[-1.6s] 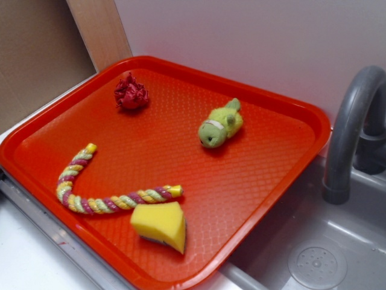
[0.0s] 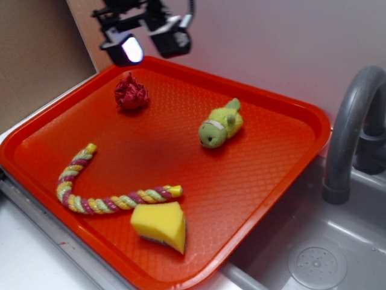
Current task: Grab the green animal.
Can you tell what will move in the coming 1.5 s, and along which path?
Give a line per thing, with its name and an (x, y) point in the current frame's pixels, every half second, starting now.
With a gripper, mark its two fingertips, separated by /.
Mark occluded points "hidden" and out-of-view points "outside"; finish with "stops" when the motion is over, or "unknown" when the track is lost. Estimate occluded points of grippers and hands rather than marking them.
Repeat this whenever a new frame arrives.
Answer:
green plush turtle: (220, 125) (221, 125) (225, 123) (229, 121)
robot's right gripper: (139, 59)/(176, 49) (187, 95)/(228, 101) (192, 121)/(231, 131) (204, 130)/(234, 139)

